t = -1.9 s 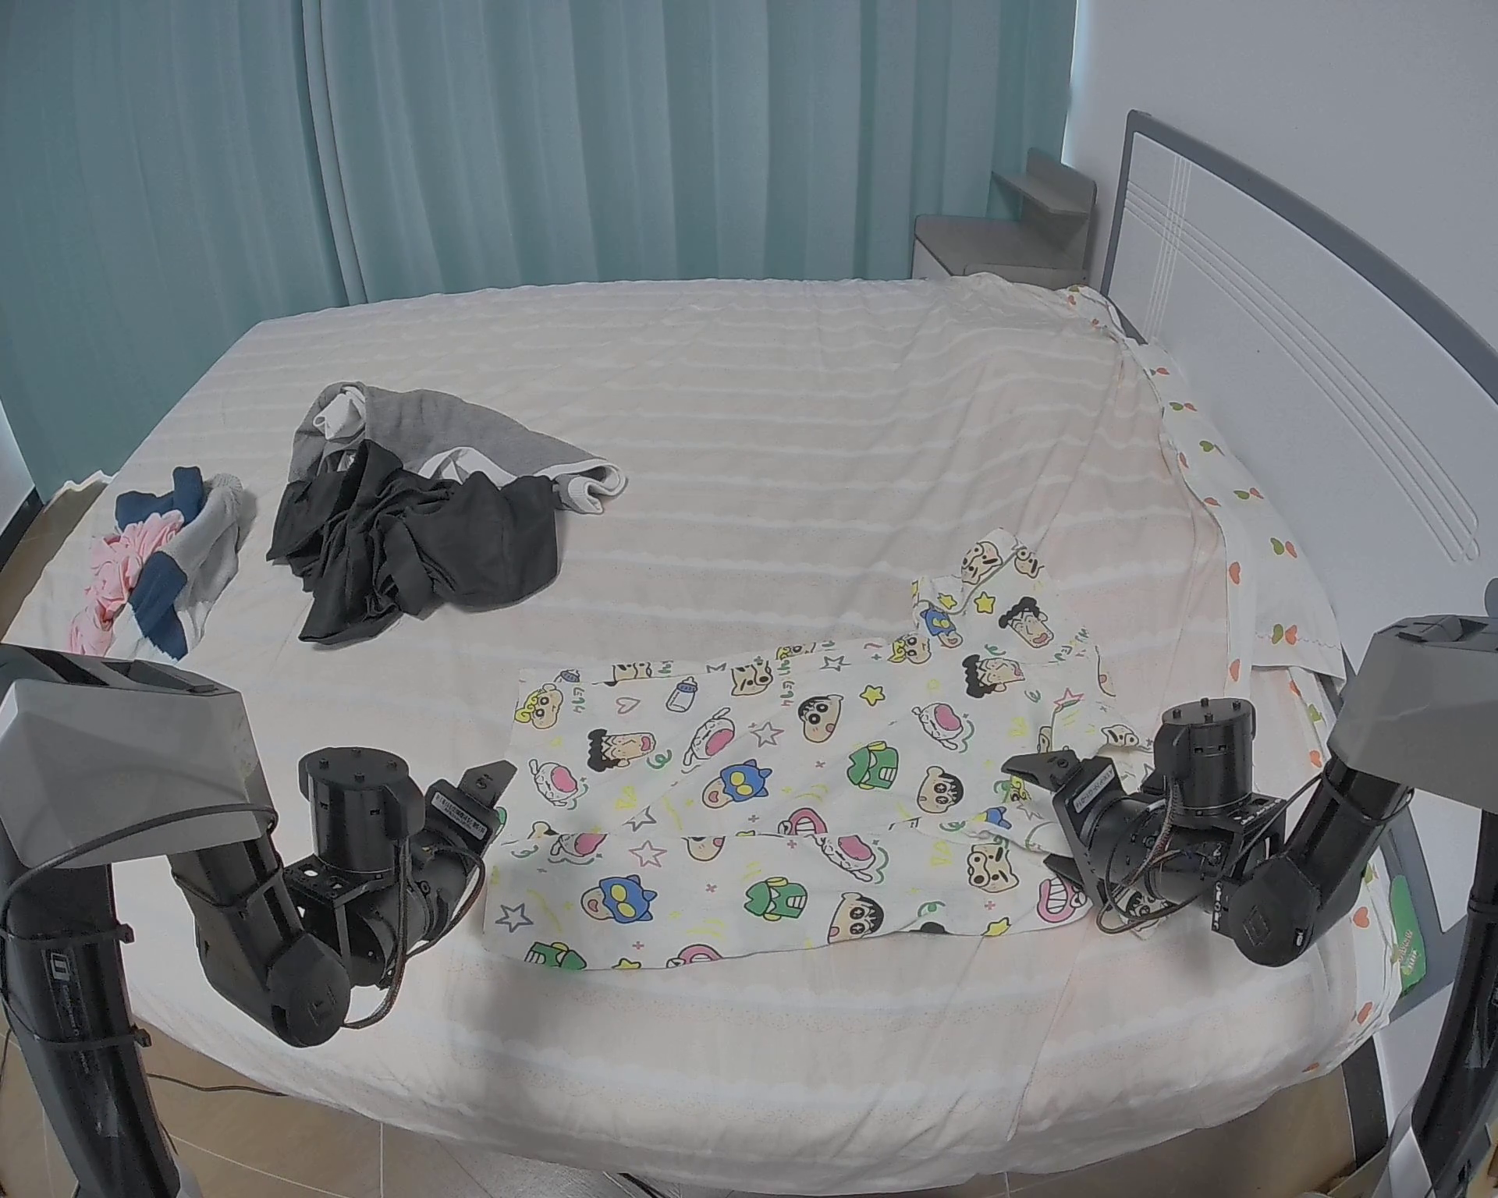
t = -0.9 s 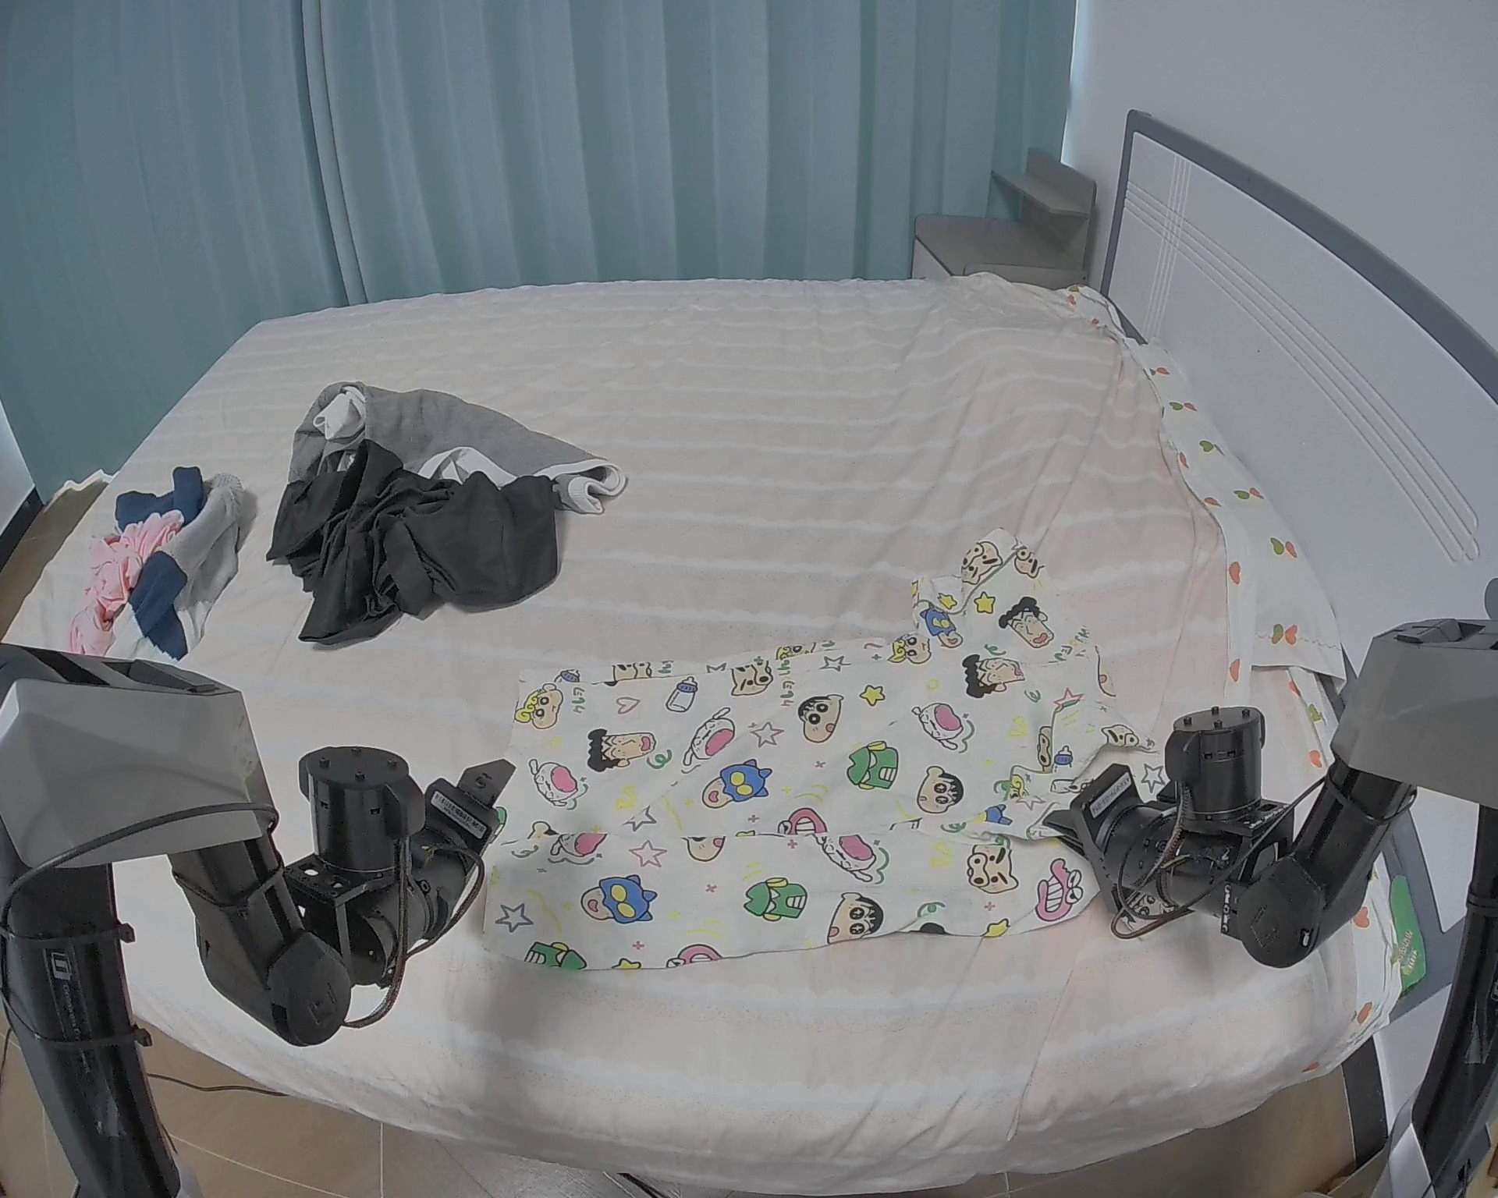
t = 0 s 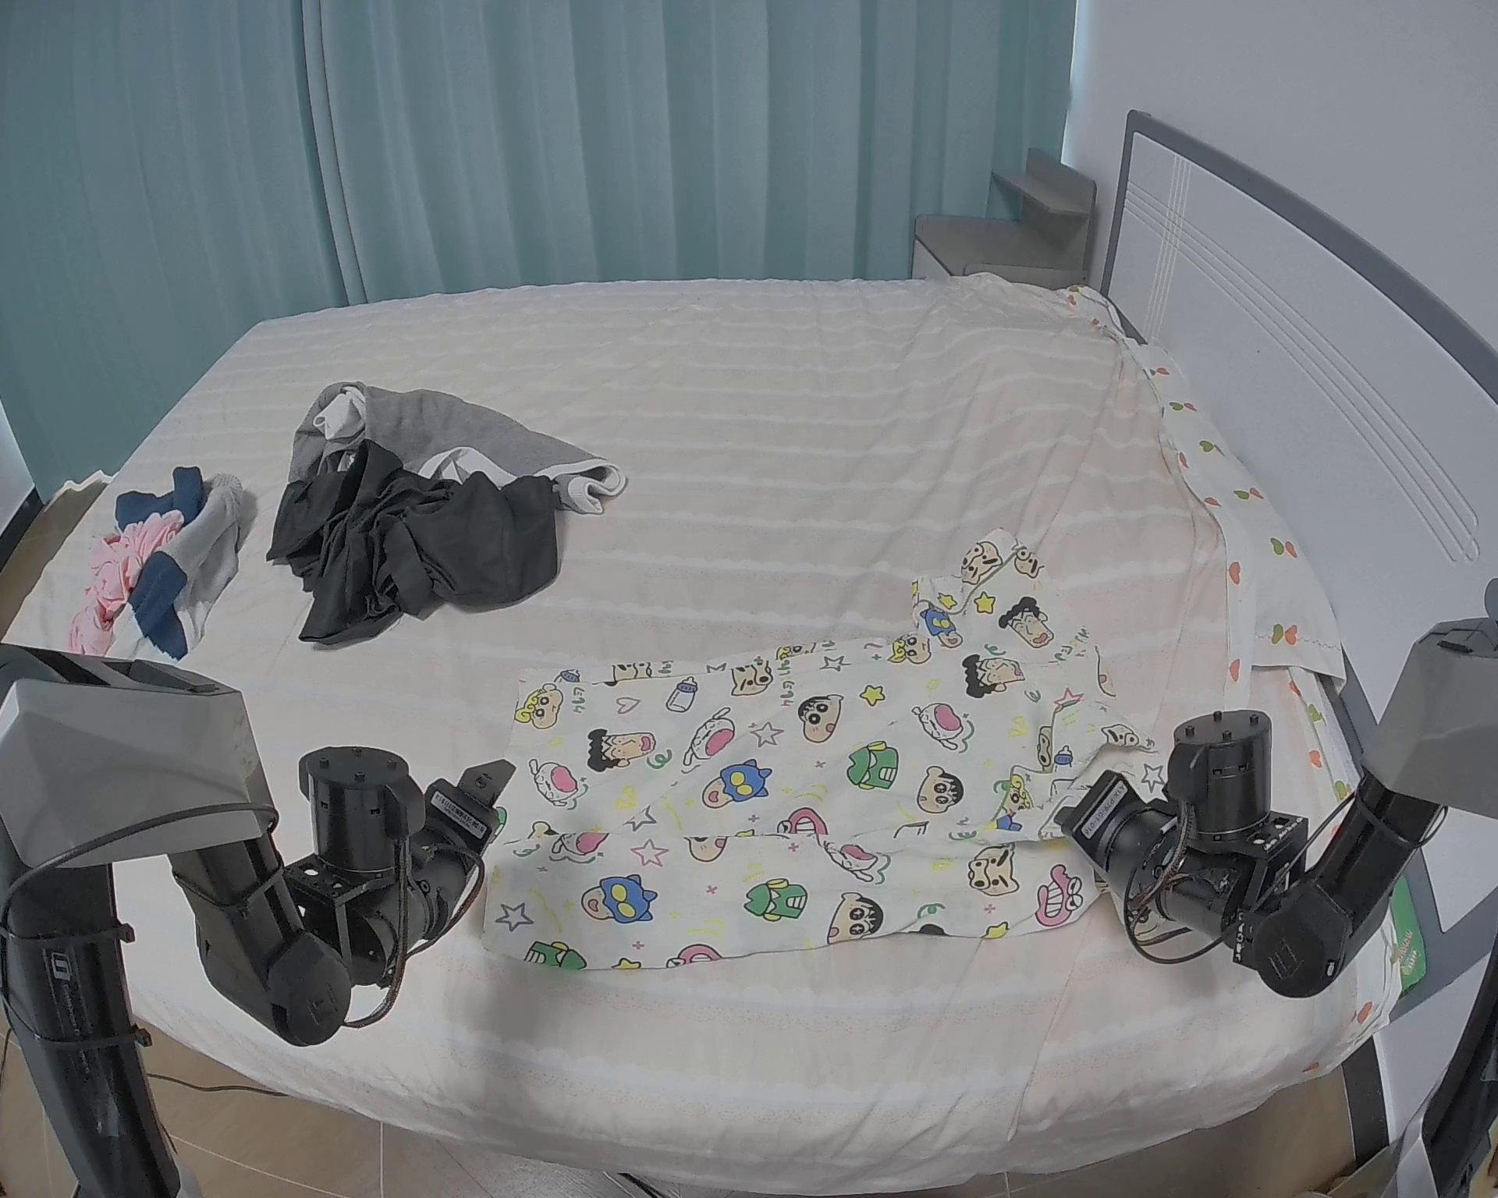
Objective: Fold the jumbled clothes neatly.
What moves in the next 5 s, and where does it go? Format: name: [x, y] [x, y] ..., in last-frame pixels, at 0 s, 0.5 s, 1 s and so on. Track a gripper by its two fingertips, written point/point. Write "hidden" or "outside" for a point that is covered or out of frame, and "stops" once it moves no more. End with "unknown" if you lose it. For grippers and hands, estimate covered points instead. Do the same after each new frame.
robot's right gripper: [1061, 803]/[1064, 807] [1050, 839]/[1054, 842] [1036, 874]/[1040, 877] [995, 884]/[1048, 924] [1023, 877]/[1100, 933] [1105, 813]/[1172, 867] [1081, 815]/[1147, 867] [1085, 817]/[1151, 869] [1097, 811]/[1149, 853] [1131, 831]/[1135, 833] [1150, 850]/[1154, 853]

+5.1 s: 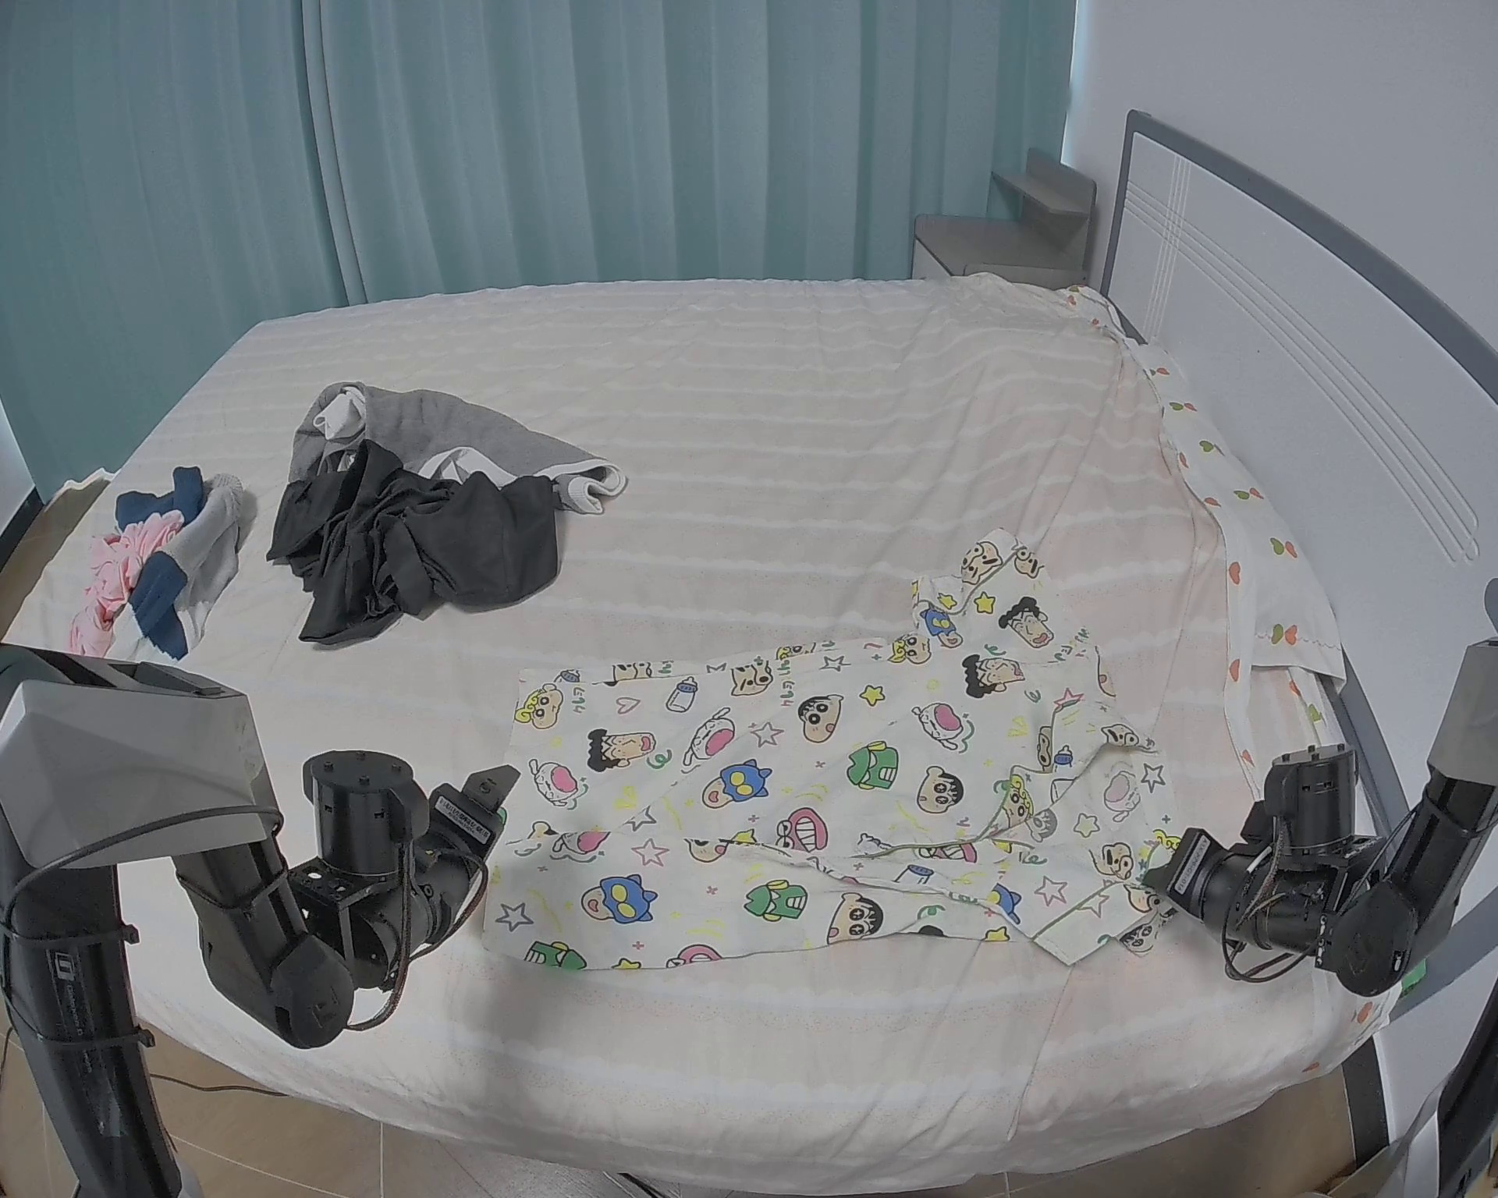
white cartoon-print shirt: [831, 796] [831, 796] [831, 796] [831, 796] [830, 795] [829, 793] [829, 793] [835, 824] [843, 862] [847, 884] [847, 884]
robot's left gripper: [461, 861]/[507, 772] [461, 862]/[507, 773] [461, 861]/[507, 772] [460, 862]/[507, 773] [461, 861]/[507, 772] [458, 854]/[504, 764] [463, 840]/[507, 745] [465, 839]/[509, 744] [475, 844]/[521, 750] [471, 841]/[534, 761] [462, 794]/[549, 741]
robot's right gripper: [1147, 866]/[1151, 868] [1105, 872]/[1151, 912] [1119, 828]/[1187, 885] [1029, 842]/[1102, 894] [1012, 815]/[1080, 871] [1034, 788]/[1099, 849] [1084, 786]/[1147, 850] [1091, 784]/[1153, 848] [1091, 785]/[1154, 848] [1090, 784]/[1155, 846] [1098, 778]/[1178, 829]

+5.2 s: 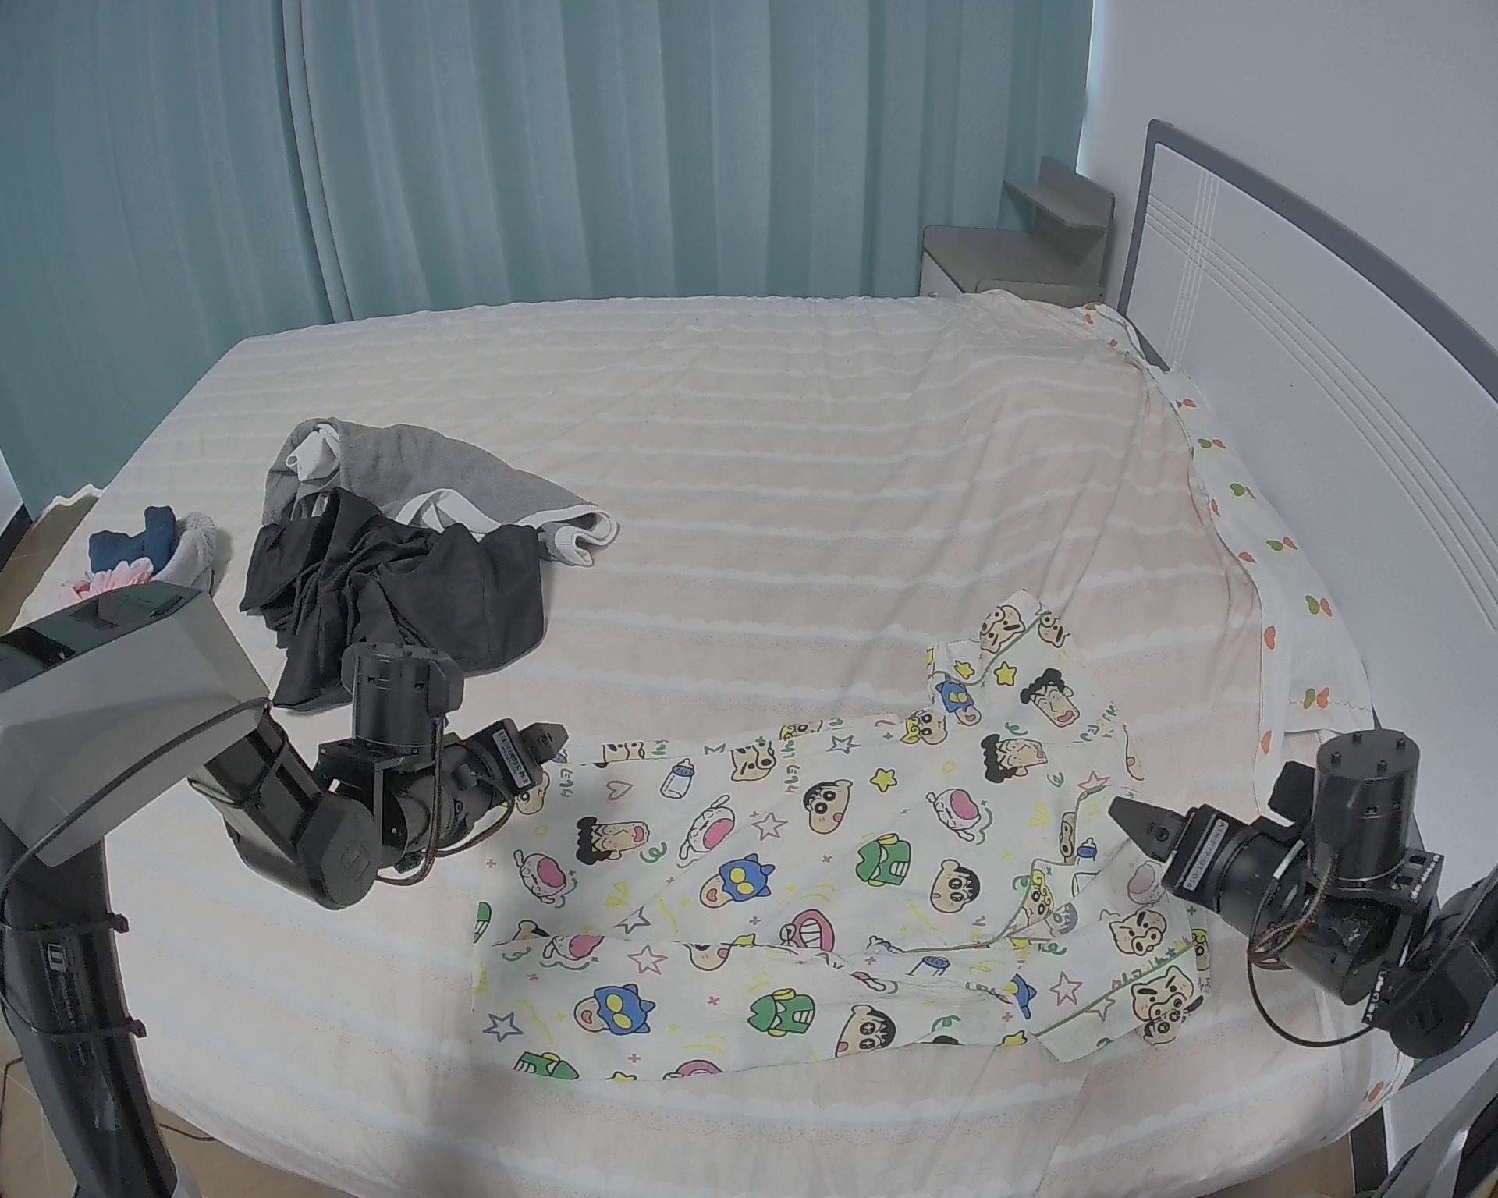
robot's left gripper: [466, 778]/[554, 731] [487, 776]/[580, 750] [501, 783]/[592, 759] [488, 777]/[582, 764] [493, 777]/[585, 763] [529, 780]/[587, 767] [524, 740]/[528, 738] [509, 714]/[513, 713] [500, 721]/[504, 719] [488, 730]/[492, 728] [491, 735]/[494, 733]
robot's right gripper: [1120, 791]/[1205, 833] [1204, 772]/[1286, 802] [1212, 768]/[1293, 799] [1211, 769]/[1293, 799] [1202, 775]/[1285, 803] [1198, 778]/[1281, 805] [1166, 746]/[1257, 762] [1077, 651]/[1161, 669] [1048, 668]/[1129, 669] [994, 669]/[1075, 665] [975, 676]/[1054, 669]

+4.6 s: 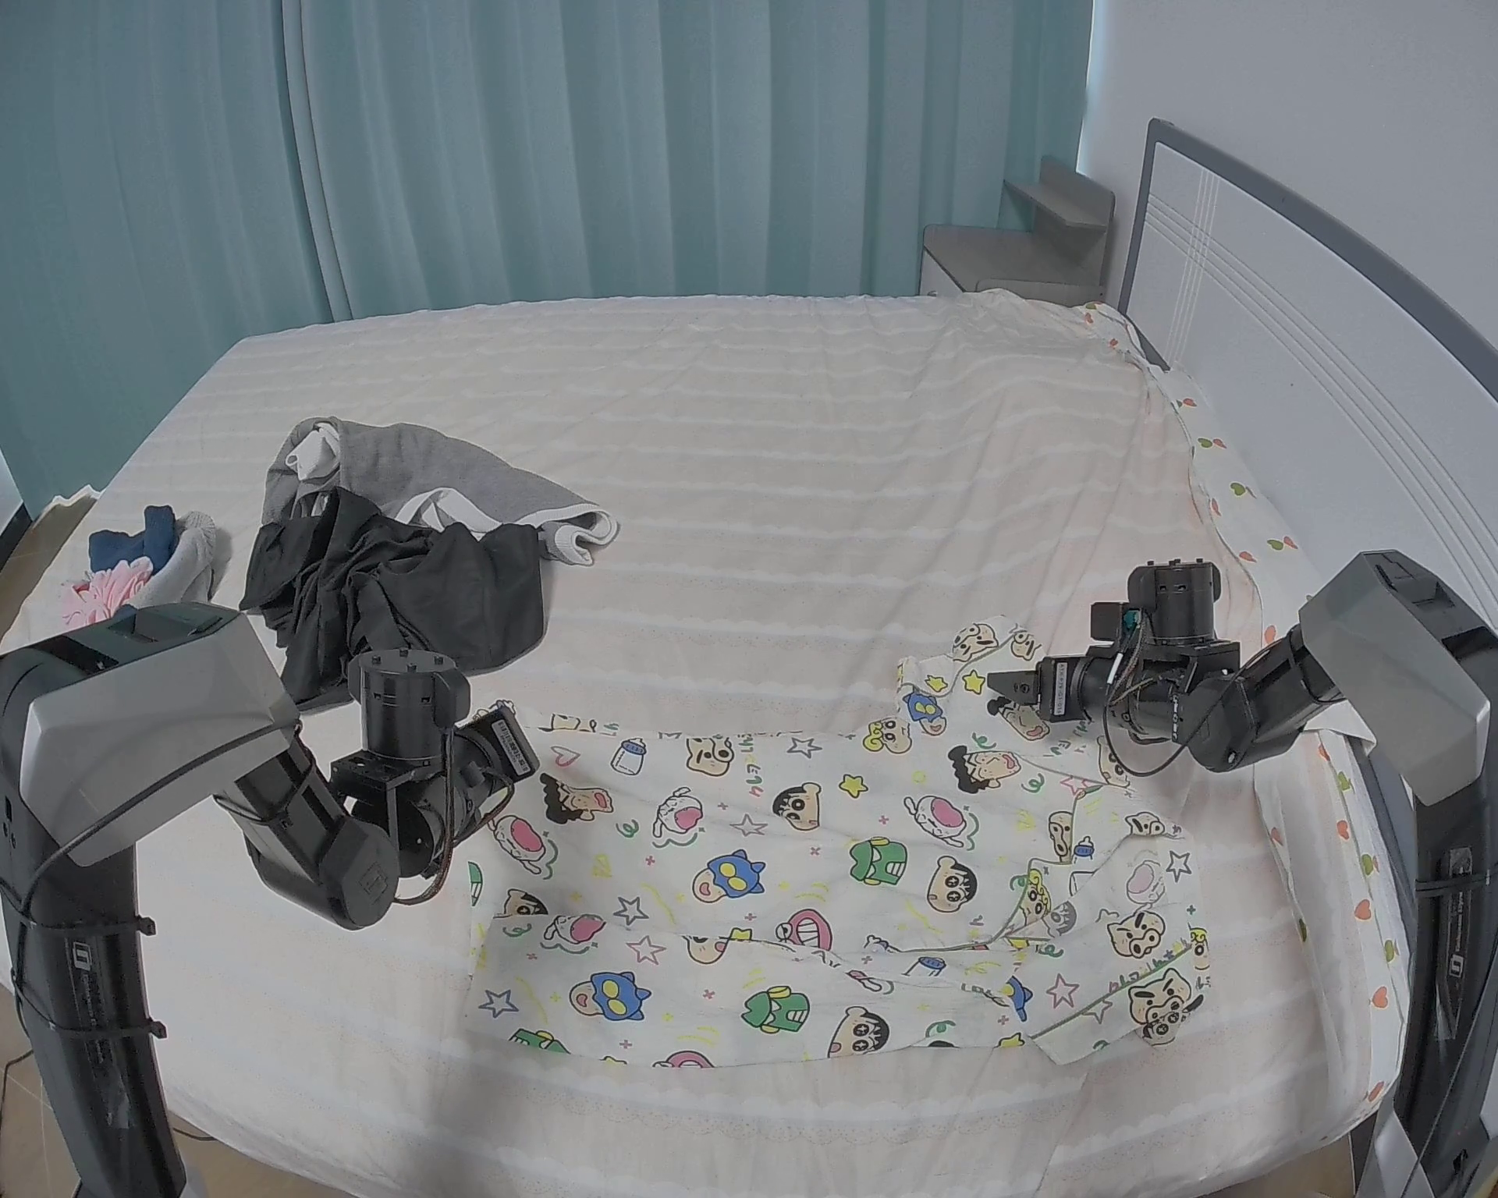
white cartoon-print shirt: [836, 880] [836, 882] [836, 882] [841, 865] [841, 854] [841, 855] [843, 868] [847, 888] [850, 909] [854, 929] [854, 931]
robot's left gripper: [488, 730]/[493, 728] [491, 737]/[495, 735] [486, 738]/[490, 736] [479, 728]/[484, 726] [471, 701]/[476, 700] [474, 715]/[478, 713] [476, 736]/[480, 735] [480, 770]/[485, 769] [499, 826]/[503, 825] [492, 868]/[497, 867] [492, 875]/[497, 874]
robot's right gripper: [990, 668]/[1070, 663] [972, 679]/[1051, 670] [1012, 669]/[1014, 668] [1034, 609]/[1037, 609] [1052, 604]/[1054, 604] [1064, 617]/[1066, 617] [1092, 666]/[1094, 665] [1107, 748]/[1109, 747] [1112, 836]/[1114, 834] [1109, 882]/[1112, 880] [1111, 885]/[1113, 884]

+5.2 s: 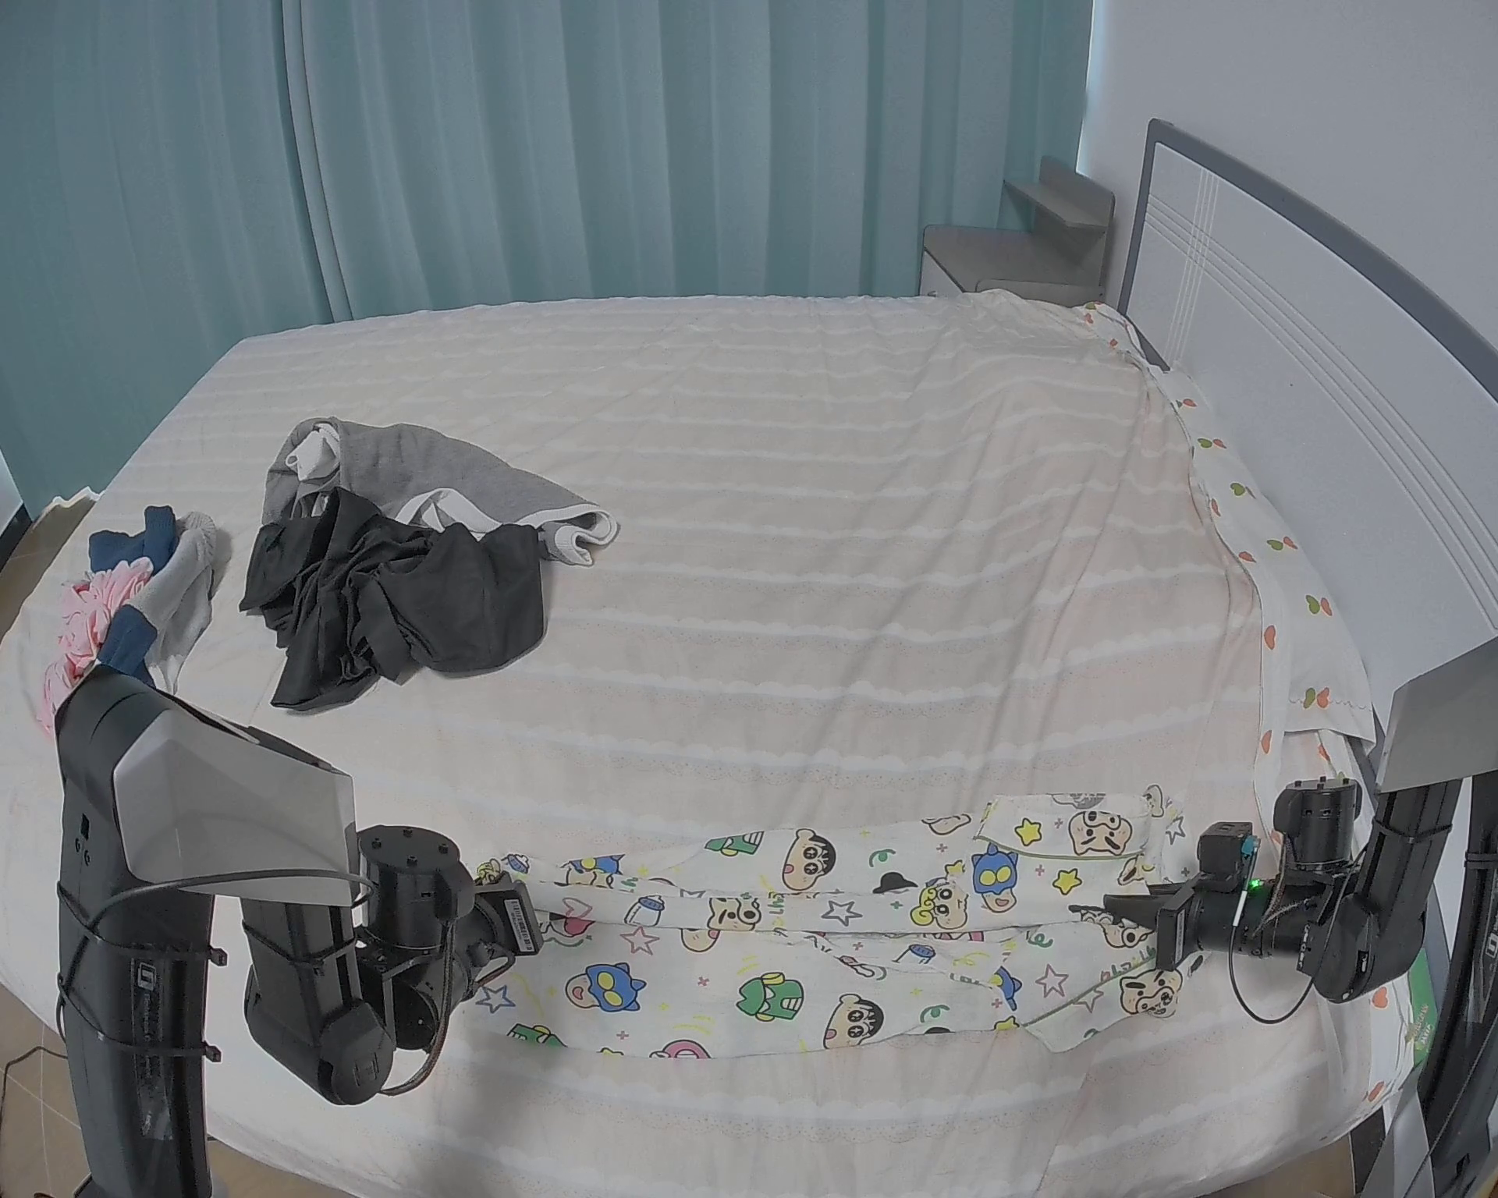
robot's left gripper: [490, 875]/[500, 874] [440, 868]/[544, 853] [401, 826]/[492, 782] [356, 785]/[418, 702] [361, 808]/[415, 722] [361, 813]/[416, 727] stops
robot's right gripper: [1109, 888]/[1115, 884] [1104, 888]/[1167, 843] [1146, 841]/[1210, 799] [1105, 817]/[1168, 779] [1074, 782]/[1140, 749] [1062, 789]/[1129, 757] [1097, 802]/[1100, 800] [1113, 827]/[1116, 825] [1113, 810]/[1118, 807] [1074, 760]/[1148, 723] [978, 852]/[1049, 782]

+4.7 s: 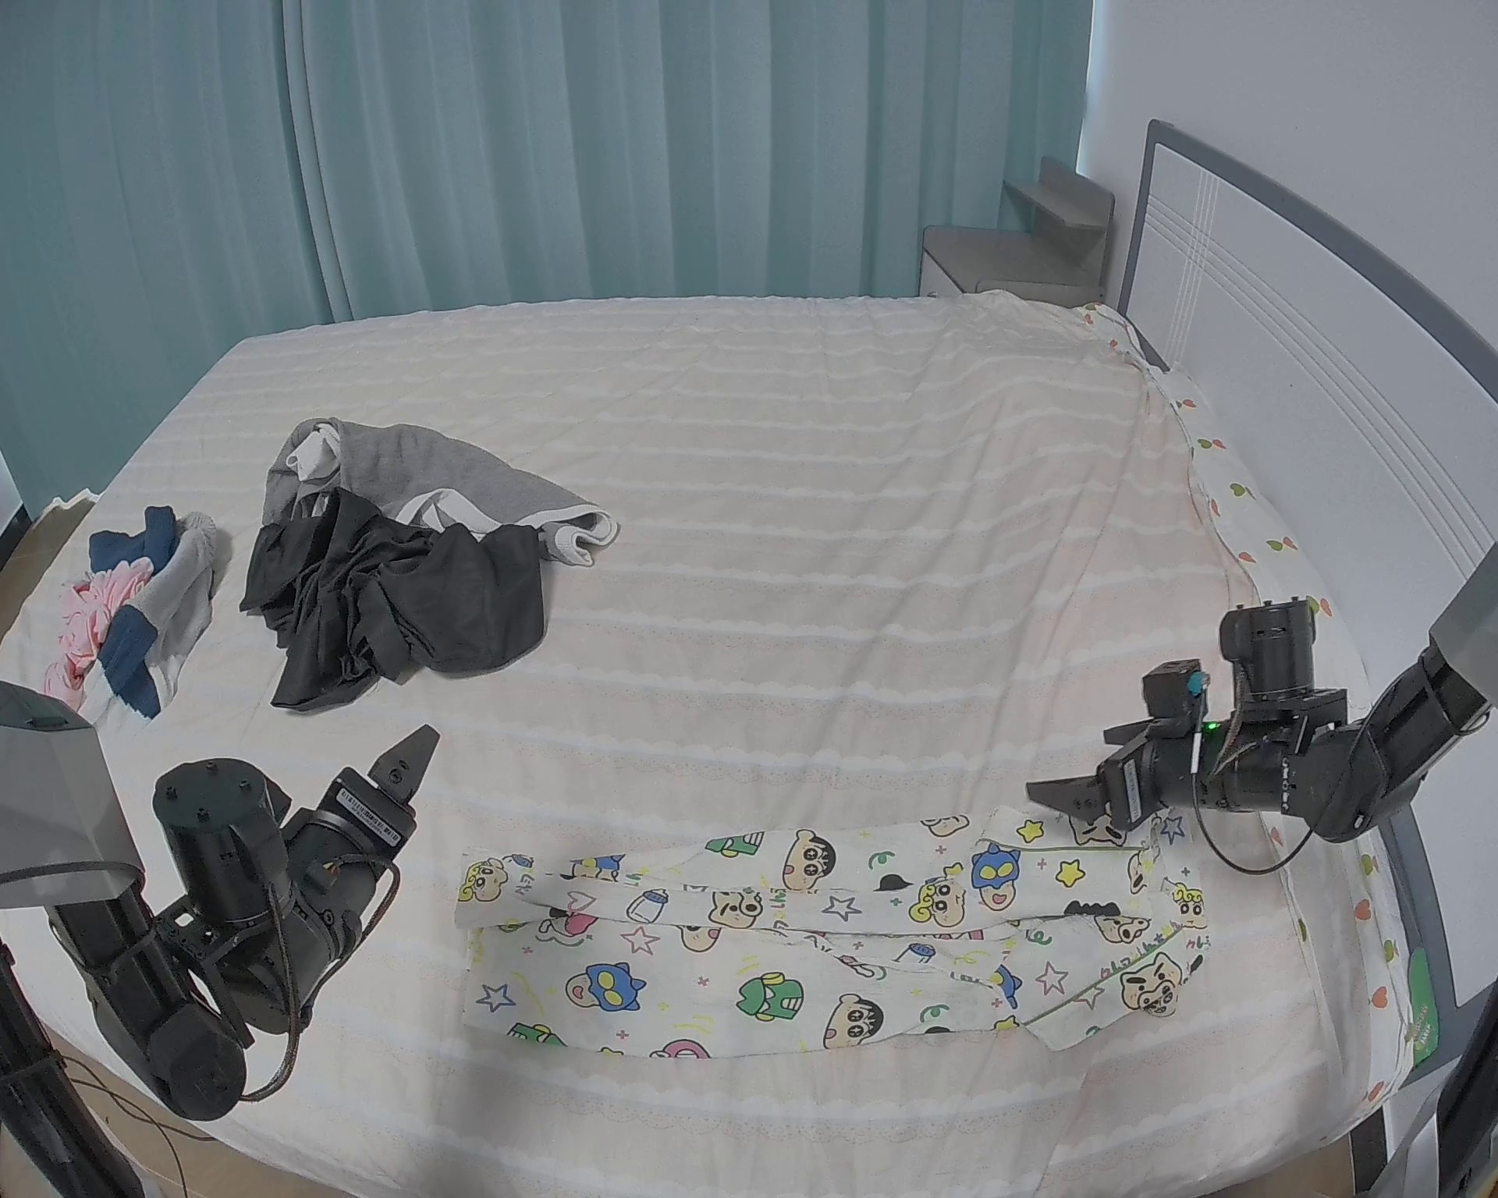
robot's left gripper: [366, 819]/[422, 734] [373, 825]/[428, 740] [377, 830]/[433, 745] [377, 830]/[433, 745] [377, 830]/[434, 746] [388, 845]/[460, 774] [410, 854]/[505, 804] [465, 839]/[558, 772] [506, 860]/[593, 795] [507, 911]/[595, 852] [465, 898]/[565, 857]
robot's right gripper: [1028, 775]/[1105, 726] [960, 871]/[1029, 799] [945, 875]/[1014, 805] [976, 847]/[979, 844] [991, 814]/[994, 811] [1076, 764]/[1080, 761] [1313, 694]/[1317, 693] [1414, 667]/[1416, 667] [1433, 667]/[1435, 667] [1426, 681]/[1428, 681] [1426, 683]/[1428, 683]

